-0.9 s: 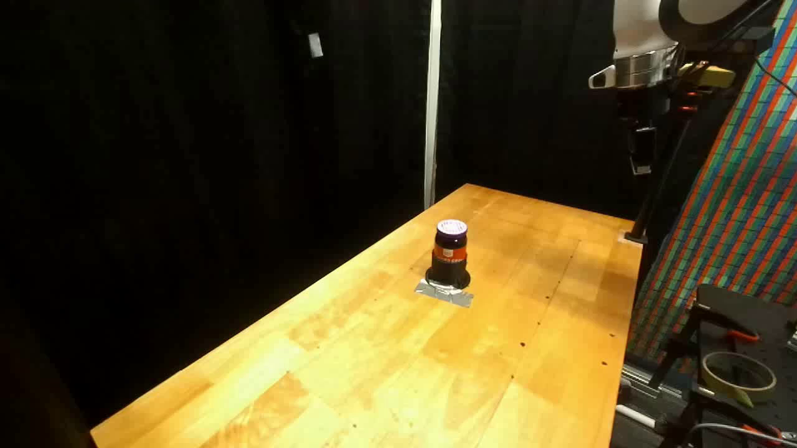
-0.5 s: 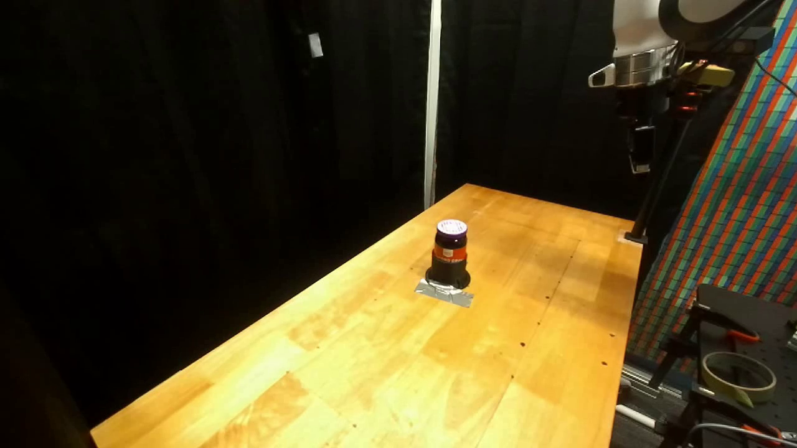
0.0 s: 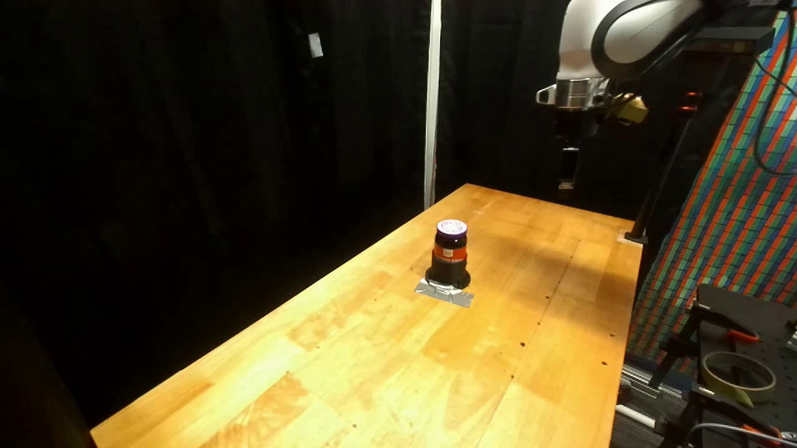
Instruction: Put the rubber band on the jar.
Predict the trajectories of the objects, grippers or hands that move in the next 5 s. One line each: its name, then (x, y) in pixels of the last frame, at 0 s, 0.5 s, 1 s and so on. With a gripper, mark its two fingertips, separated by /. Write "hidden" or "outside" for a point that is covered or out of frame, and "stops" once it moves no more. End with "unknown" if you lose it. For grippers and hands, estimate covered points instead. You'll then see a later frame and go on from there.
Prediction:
thin rubber band: (562, 194) (476, 218) (437, 229) (438, 233) (438, 236) (445, 239) (451, 243) (453, 247) (453, 254) (457, 250) (459, 245)
gripper: (572, 181)/(569, 196) (490, 201)/(481, 213) (452, 212)/(442, 224) (446, 218)/(435, 229) (446, 231)/(437, 243) (457, 231)/(450, 246) (463, 234)/(459, 251) (475, 243)/(468, 266) (479, 259)/(467, 285) (485, 256)/(477, 266) (483, 254)/(478, 258)

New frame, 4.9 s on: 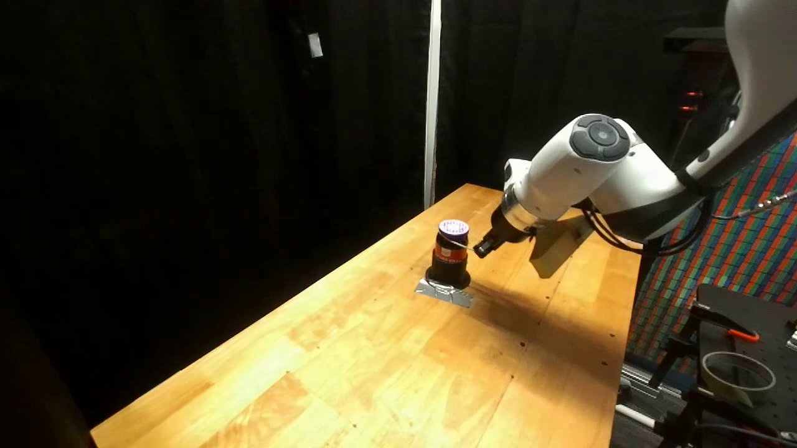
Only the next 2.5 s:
thin rubber band: (458, 244) (462, 250) (466, 261) (467, 261) (460, 255) (454, 248)
gripper: (482, 251)/(477, 255) (481, 253)/(476, 257) (496, 272)/(490, 276) (496, 266)/(491, 269) (497, 250)/(491, 253) (505, 241)/(495, 246)

